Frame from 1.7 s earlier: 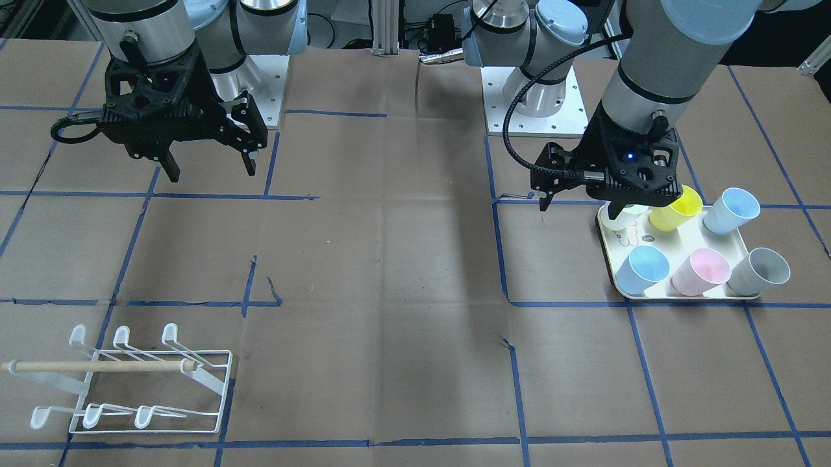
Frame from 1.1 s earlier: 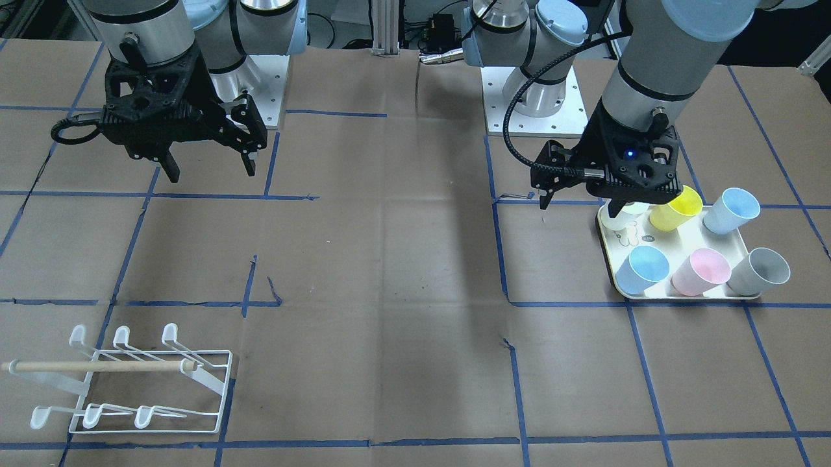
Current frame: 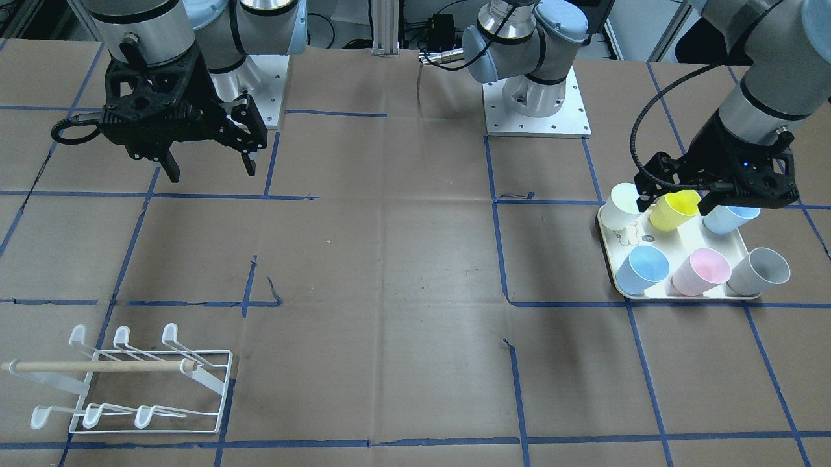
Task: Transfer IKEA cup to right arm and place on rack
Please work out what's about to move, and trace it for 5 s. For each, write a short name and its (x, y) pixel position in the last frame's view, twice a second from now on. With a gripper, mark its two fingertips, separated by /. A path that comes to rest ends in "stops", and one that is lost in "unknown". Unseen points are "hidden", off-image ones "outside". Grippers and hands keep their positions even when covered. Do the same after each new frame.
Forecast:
light blue cup: (641, 270) (641, 270) (641, 270) (643, 270) (646, 271) (650, 272) (658, 274) (676, 279) (694, 284) (668, 304) (595, 320)
robot's left gripper: (693, 211)/(637, 208) (701, 226)/(649, 224) (671, 250)/(624, 248) (655, 264)/(611, 261) (644, 267)/(612, 265) (633, 267)/(631, 267) (651, 261)/(650, 261) (693, 243)/(691, 243) (688, 259)/(687, 259) (658, 300)/(656, 299) (564, 287)/(562, 286)
robot's right gripper: (250, 171)/(182, 177) (251, 172)/(183, 178) (264, 187)/(199, 194) (293, 197)/(233, 204) (316, 195)/(270, 203) (324, 194)/(288, 202) (327, 189)/(293, 200) (328, 188)/(294, 200) (328, 188)/(294, 200) (331, 183)/(303, 197) (335, 171)/(319, 187)

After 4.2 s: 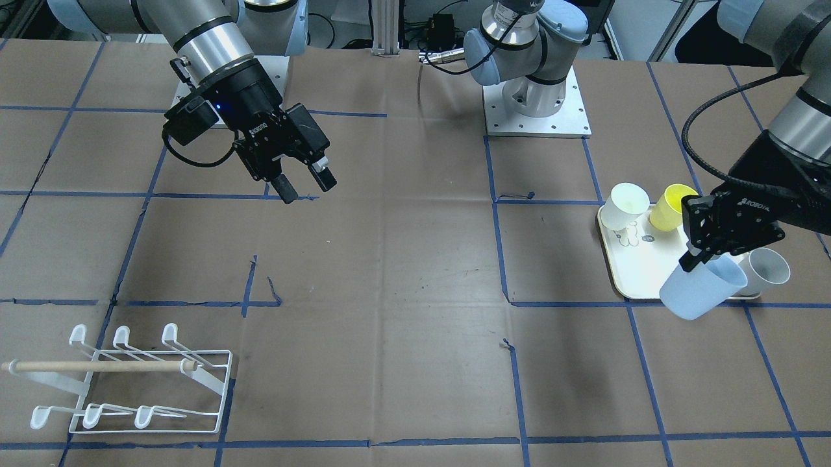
light blue cup: (702, 287) (638, 319) (554, 317) (467, 310) (427, 298) (417, 283) (407, 268) stops
robot's left gripper: (680, 282)/(678, 282) (621, 295)/(619, 294) (517, 294)/(516, 293) (458, 300)/(457, 299) (412, 255)/(411, 253) (404, 240)/(404, 238) stops
robot's right gripper: (328, 187)/(295, 199) (334, 179)/(310, 194) (338, 163)/(329, 178) (350, 170)/(343, 185) (346, 200)/(340, 215) (345, 242)/(338, 250) (355, 259)/(351, 258) (381, 269)/(374, 265) (398, 283)/(388, 278) (407, 286)/(396, 281) (409, 286)/(400, 282)

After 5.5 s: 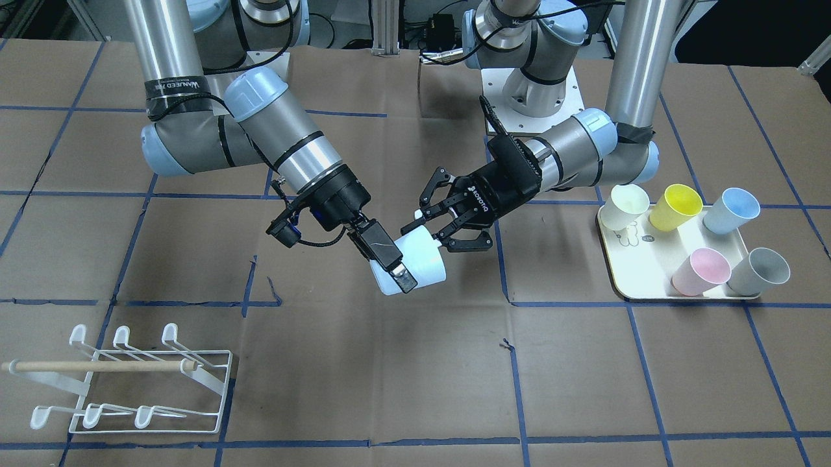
light blue cup: (408, 262) (354, 286) (301, 310) (247, 333) (171, 380) (109, 419) (118, 421) (130, 412) (145, 416) (156, 420) (156, 420)
robot's left gripper: (418, 257)/(399, 227) (461, 276)/(423, 226) (517, 300)/(472, 257) (587, 356)/(531, 332) (609, 351)/(548, 342) (618, 273)/(557, 272) (614, 200)/(556, 201) (648, 172)/(596, 174) (679, 170)/(633, 172) (664, 168)/(620, 168) (642, 185)/(600, 184)
robot's right gripper: (409, 286)/(400, 281) (402, 292)/(394, 287) (350, 318)/(339, 319) (243, 357)/(208, 367) (147, 397)/(87, 405) (133, 442)/(72, 449) (143, 442)/(88, 447) (159, 429)/(107, 434) (162, 424)/(86, 432) (155, 408)/(76, 415) (212, 362)/(141, 371)

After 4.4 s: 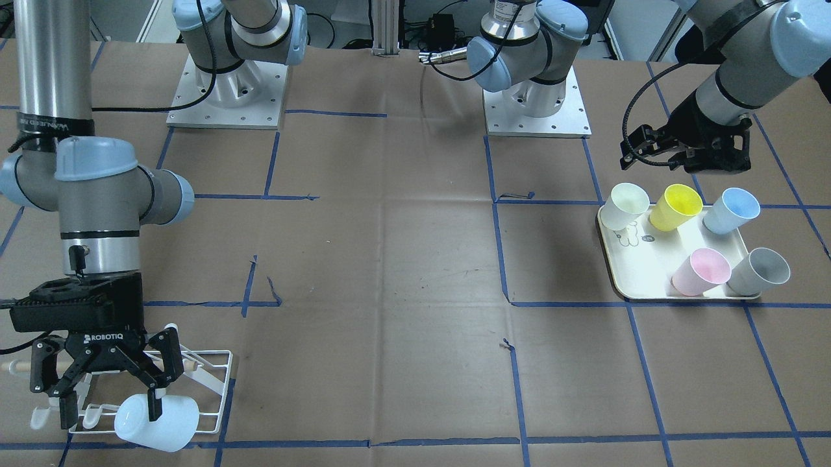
white cup: (625, 206) (625, 206) (625, 206) (625, 206) (642, 215) (661, 225) (684, 241) (698, 269) (655, 301) (612, 333) (569, 340)
robot's left gripper: (667, 167)/(623, 167) (648, 181)/(606, 180) (629, 195)/(590, 195) (626, 198)/(592, 197) (616, 198)/(609, 198) (638, 213)/(637, 213) (685, 218)/(684, 218) (690, 249)/(688, 249) (663, 289)/(662, 288) (609, 305)/(608, 303) (553, 316)/(552, 315)
robot's right gripper: (154, 416)/(76, 423) (195, 375)/(120, 384) (264, 328)/(198, 336) (305, 314)/(251, 314) (326, 310)/(279, 306) (326, 311)/(281, 305) (337, 300)/(297, 297) (342, 289)/(308, 287) (338, 278)/(307, 276) (339, 277)/(309, 274) (339, 279)/(314, 273)

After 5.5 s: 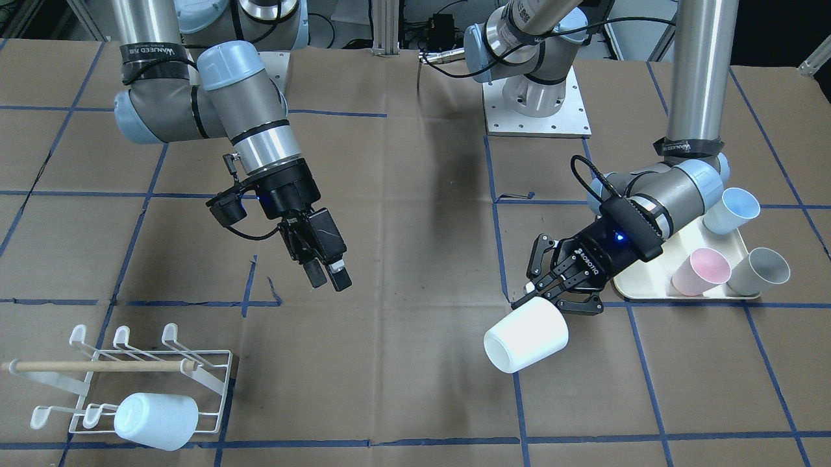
white cup: (526, 336) (488, 315) (460, 302) (454, 304) stops
robot's left gripper: (518, 312)/(517, 311) (481, 288)/(480, 286) (449, 279)/(448, 278) (444, 282)/(443, 280) (443, 283)/(442, 282) (444, 283)/(442, 282) (444, 283)/(443, 282) (444, 284)/(443, 282) (444, 286)/(442, 284) (458, 305)/(438, 280) (479, 313)/(440, 263)
robot's right gripper: (342, 286)/(321, 283) (363, 320)/(344, 314) (405, 310)/(380, 309) (421, 301)/(396, 301) (425, 303)/(402, 301) (436, 302)/(413, 298) (452, 309)/(428, 304) (457, 314)/(433, 309) stops

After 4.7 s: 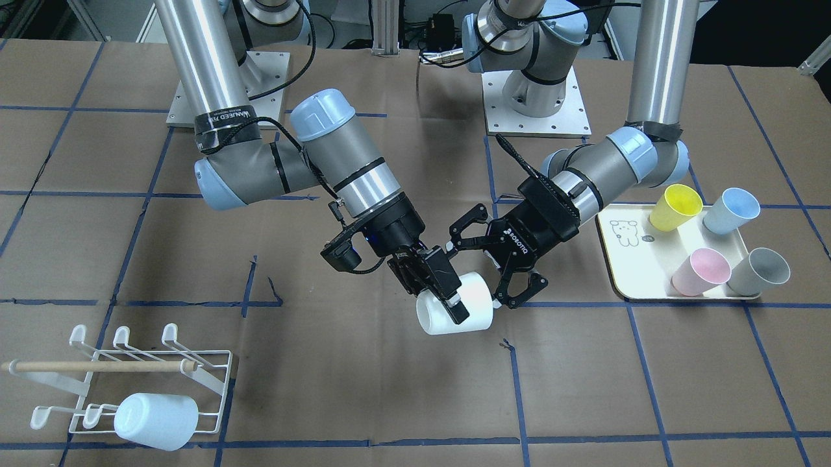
white cup: (454, 305) (452, 306) (430, 311) (365, 324) (299, 337) (209, 361) (93, 396) (7, 422) (18, 416) (34, 416) (53, 420)
robot's left gripper: (465, 310)/(436, 273) (490, 313)/(449, 264) (525, 310)/(482, 264) (550, 321)/(503, 275) (588, 360)/(529, 318) (621, 334)/(551, 314) (624, 251)/(561, 248) (617, 225)/(555, 224) (609, 220)/(548, 219) stops
robot's right gripper: (459, 315)/(439, 312) (458, 315)/(438, 312) (446, 321)/(428, 317) (402, 346)/(386, 340) (328, 354)/(306, 356) (222, 346)/(180, 355) (72, 383)/(3, 396) (5, 424)/outside (21, 423)/outside (47, 414)/outside (50, 403)/outside

